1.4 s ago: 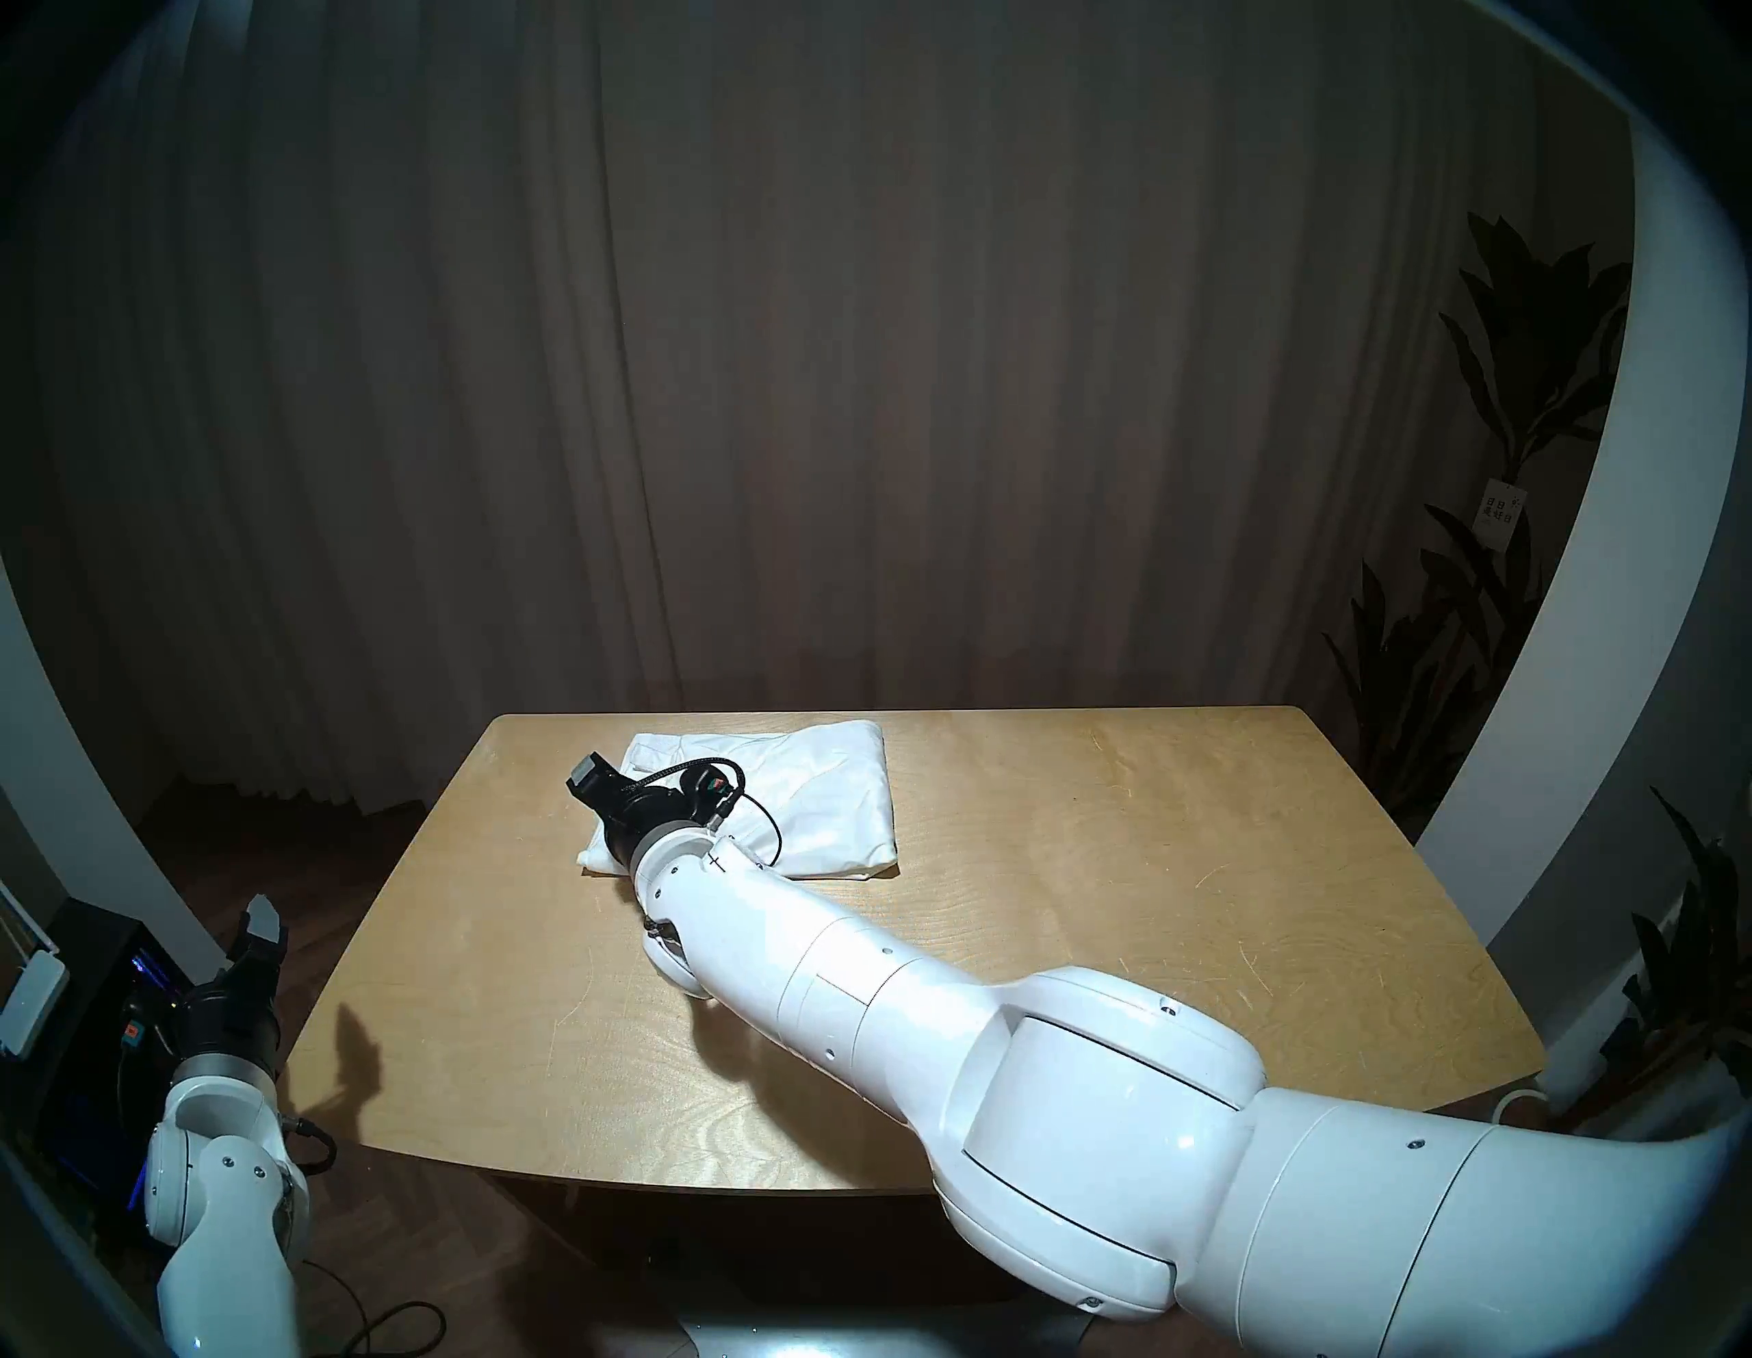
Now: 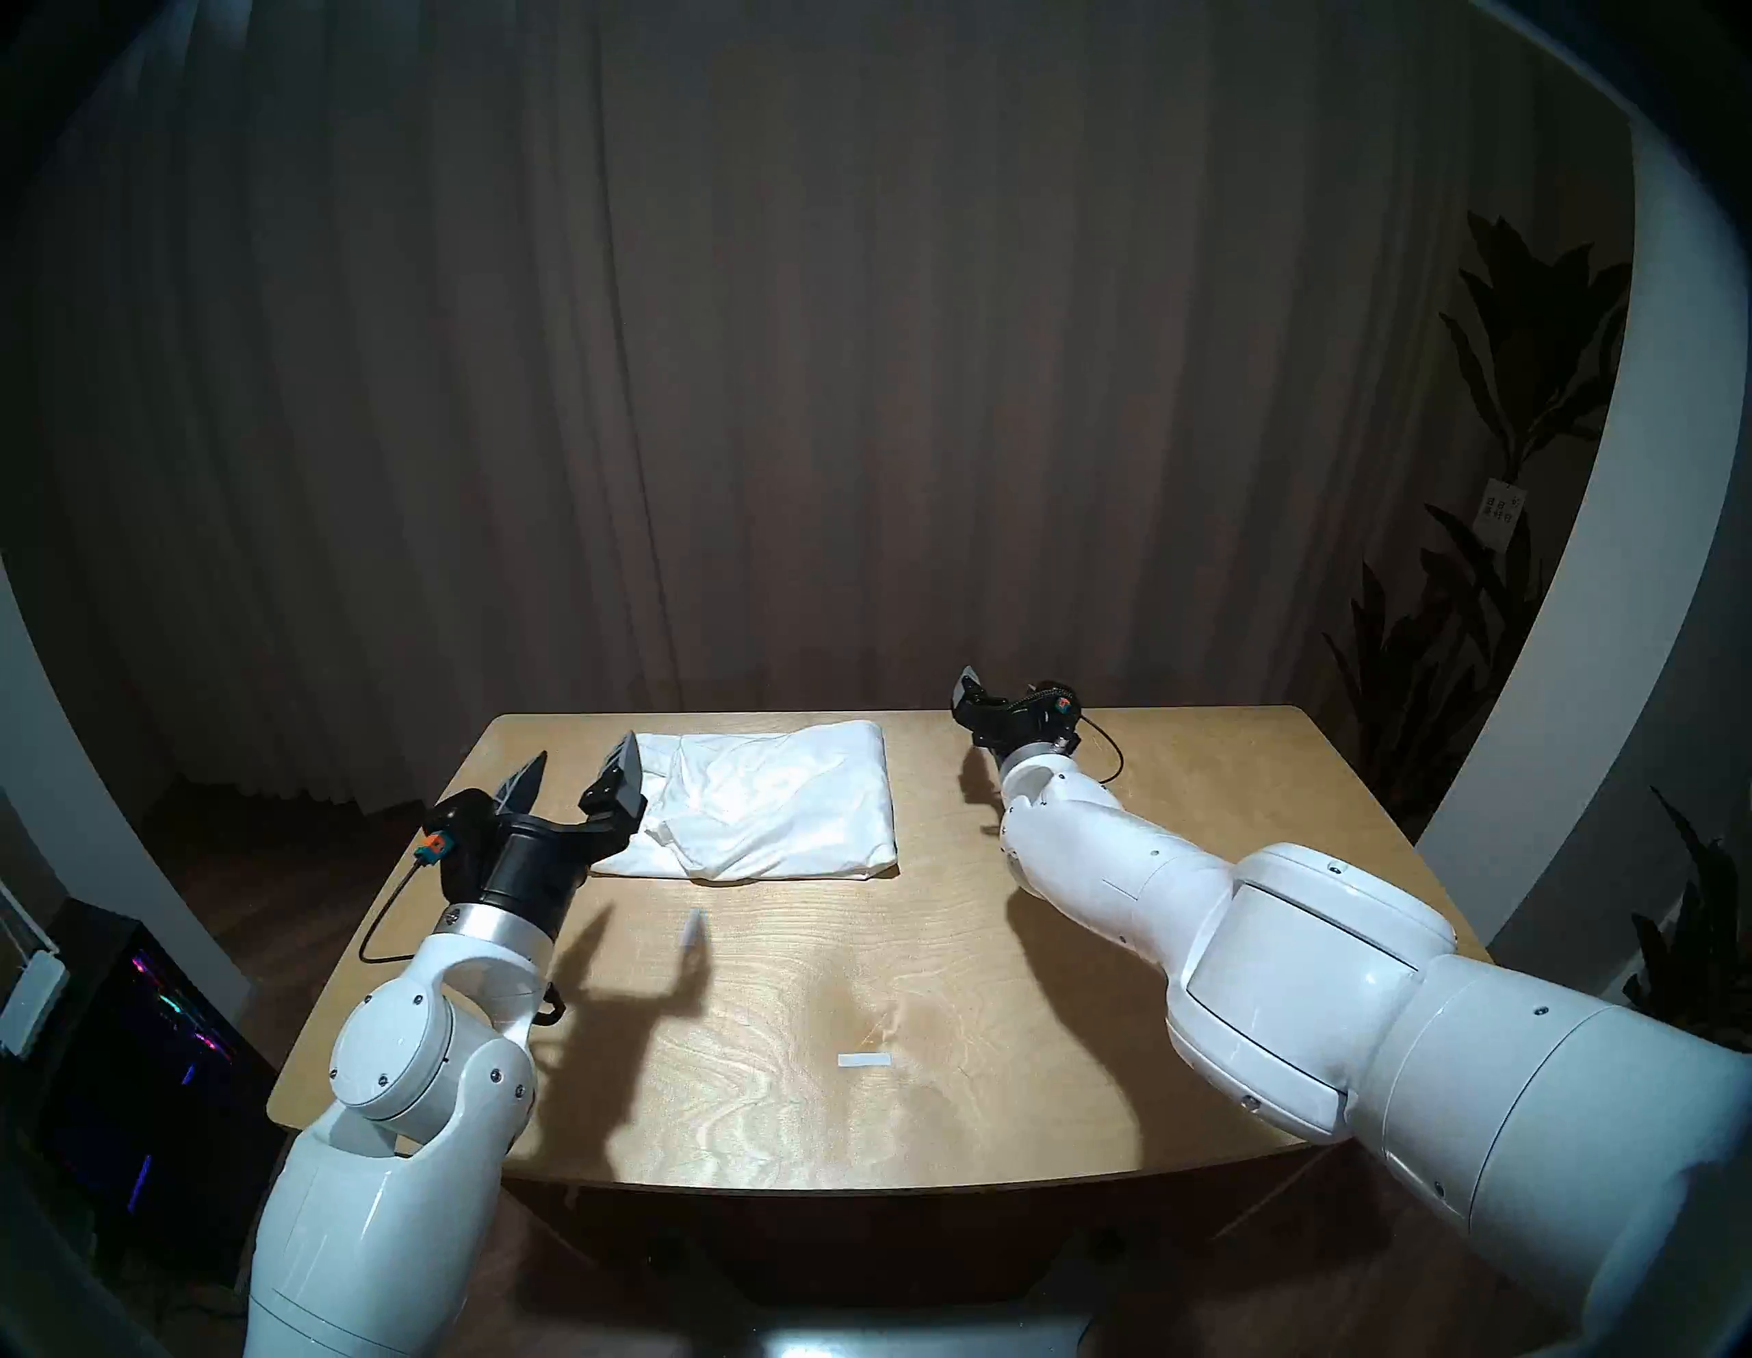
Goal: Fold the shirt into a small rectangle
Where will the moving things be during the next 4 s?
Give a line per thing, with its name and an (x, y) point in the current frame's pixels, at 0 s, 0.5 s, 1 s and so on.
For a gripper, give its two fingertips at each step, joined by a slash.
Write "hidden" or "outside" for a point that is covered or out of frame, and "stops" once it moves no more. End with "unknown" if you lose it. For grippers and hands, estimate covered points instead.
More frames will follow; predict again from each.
robot's left gripper: (553, 755)/(630, 738) (602, 742)/(682, 736) (633, 725)/(713, 727) (656, 708)/(735, 716) (672, 692)/(749, 704) (638, 683)/(713, 698) (603, 662)/(677, 679) (607, 656)/(679, 675) (597, 681)/(668, 701)
robot's right gripper: (1025, 684)/(969, 667) (1072, 672)/(1014, 657) (1074, 658)/(1015, 646) (1076, 653)/(1016, 645) (1065, 645)/(1004, 640) stops

